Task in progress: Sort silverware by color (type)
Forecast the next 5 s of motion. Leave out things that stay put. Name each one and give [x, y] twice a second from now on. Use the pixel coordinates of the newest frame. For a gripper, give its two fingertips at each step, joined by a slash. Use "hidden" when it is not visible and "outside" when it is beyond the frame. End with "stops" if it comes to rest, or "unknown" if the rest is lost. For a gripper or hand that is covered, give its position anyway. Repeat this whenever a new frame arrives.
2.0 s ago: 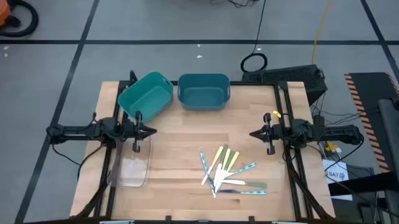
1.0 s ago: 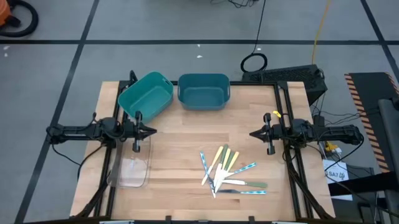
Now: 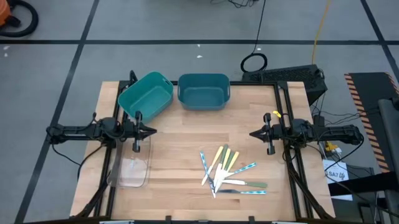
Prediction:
robot's left gripper: [157, 131]/[157, 132] [157, 131]/[157, 132] [157, 131]/[157, 132] [157, 131]/[157, 132] [157, 131]/[157, 132] [157, 130]/[157, 132] [157, 130]/[157, 132] [156, 128]/[156, 130] [152, 122]/[152, 123] [167, 131]/[167, 132] [184, 141]/[183, 143]
robot's right gripper: [250, 134]/[250, 134] [250, 134]/[250, 134] [250, 134]/[250, 134] [250, 134]/[250, 134] [253, 131]/[253, 131] [257, 125]/[257, 125] [254, 122]/[254, 122] [250, 134]/[250, 134] [250, 154]/[250, 154] [253, 167]/[253, 166] [250, 170]/[250, 164]

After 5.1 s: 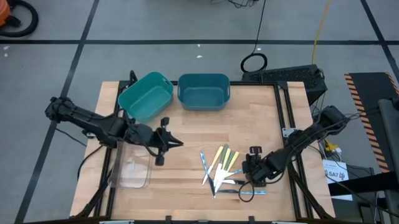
blue patterned-handle knife: [234, 172] [235, 171] [237, 170] [234, 171] [231, 162] [227, 154] [219, 154] [217, 154] [217, 154] [216, 154] [213, 152]
green-handled knife: [224, 170] [224, 169] [224, 167] [224, 161] [227, 164] stops
robot's left gripper: [184, 144]/[184, 146] [185, 153]/[184, 154] [185, 153]/[185, 155] [187, 155]/[187, 156] [190, 155]/[190, 156] [198, 155]/[198, 160] [206, 148]/[206, 161] [215, 150]/[215, 163] [216, 146]/[216, 157] [215, 151]/[215, 154] [214, 153]/[214, 154]
robot's right gripper: [250, 170]/[249, 163] [250, 168]/[250, 166] [249, 170]/[249, 168] [246, 170]/[245, 169] [239, 160]/[239, 159] [235, 155]/[235, 153] [227, 155]/[227, 153] stops

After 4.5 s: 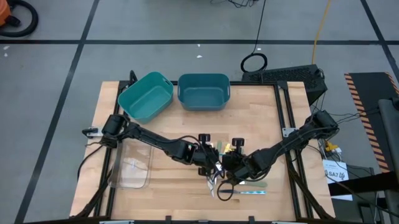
blue patterned-handle knife: [216, 154] [213, 152] [209, 149] [206, 146] [207, 122] [207, 102] [205, 97] [203, 91] [205, 92] [207, 93] [204, 98]
robot's left gripper: [215, 151]/[215, 154] [214, 153]/[214, 154] [213, 152]/[213, 153] [206, 144]/[206, 145] [208, 119]/[208, 120] [210, 99]/[210, 100] [209, 93]/[209, 95] [210, 95]/[210, 96] [207, 90]/[207, 91] [204, 88]/[205, 92] [203, 107]/[204, 110]
robot's right gripper: [225, 155]/[226, 153] [225, 156]/[225, 153] [236, 153]/[238, 147] [248, 151]/[249, 145] [249, 153]/[251, 147] [248, 151]/[250, 146] [245, 148]/[247, 142] [243, 145]/[245, 139] [243, 145]/[244, 140] stops

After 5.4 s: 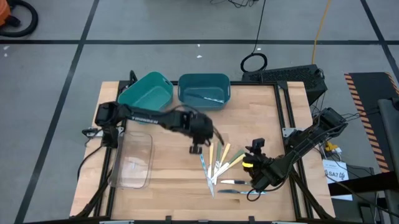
blue patterned-handle knife: [206, 174] [206, 174] [206, 174] [206, 174] [206, 174] [208, 174] [213, 175] [215, 175] [211, 169] [212, 147] [213, 137]
robot's left gripper: [207, 137]/[206, 141] [196, 158]/[195, 163] [201, 158]/[197, 168] [204, 155]/[199, 164] [204, 156]/[199, 163] [202, 159]/[199, 161] [201, 159]/[199, 162] [198, 164]/[197, 166] [198, 157]/[197, 158] [196, 143]/[195, 145] [197, 136]/[197, 137]
robot's right gripper: [245, 152]/[246, 146] [251, 162]/[252, 156] [251, 166]/[251, 160] [250, 163]/[250, 157] [250, 163]/[250, 157] [249, 163]/[249, 157] [247, 163]/[248, 156] [247, 162]/[247, 156] [246, 163]/[246, 157] [230, 155]/[232, 149] [227, 164]/[228, 158]

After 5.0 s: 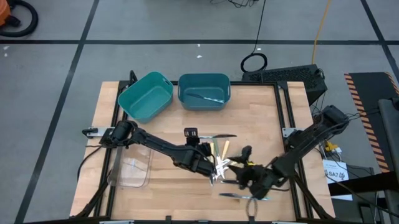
blue patterned-handle knife: [213, 137] [224, 141] [222, 134] [228, 146] [233, 152] [235, 153] [234, 153] [236, 140] [227, 108] [217, 90] [213, 86]
robot's left gripper: [197, 136]/[197, 137] [210, 141]/[210, 142] [211, 134]/[212, 135] [224, 146]/[225, 148] [231, 152]/[231, 154] [232, 150]/[232, 152] [232, 151]/[233, 156] [224, 144]/[226, 153] [216, 148]/[217, 158] stops
robot's right gripper: [227, 164]/[228, 158] [240, 167]/[240, 160] [239, 161]/[240, 154] [233, 152]/[234, 145] [231, 156]/[231, 145] [228, 155]/[228, 148] [227, 153]/[227, 151] [229, 147]/[229, 145] [224, 110]/[225, 108] [222, 93]/[224, 91] [220, 92]/[221, 90]

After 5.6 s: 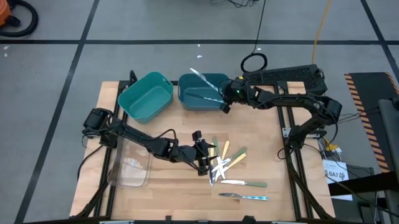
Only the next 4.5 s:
blue patterned-handle knife: [208, 83] [207, 83] [207, 82] [206, 83] [205, 90] [204, 97] stops
robot's left gripper: [217, 147]/[218, 156] [217, 149]/[218, 158] [217, 149]/[218, 158] [217, 149]/[218, 158] [217, 149]/[219, 158] [218, 149]/[219, 158] [216, 149]/[217, 158] [215, 152]/[217, 161] [214, 156]/[216, 166] [217, 158]/[219, 167]
robot's right gripper: [219, 93]/[221, 90] [219, 91]/[220, 88] [222, 91]/[223, 88] [223, 91]/[224, 89] [223, 92]/[224, 89] [222, 93]/[224, 88] [224, 102]/[227, 95] [242, 152]/[242, 145] [256, 189]/[255, 181] [264, 207]/[263, 199]

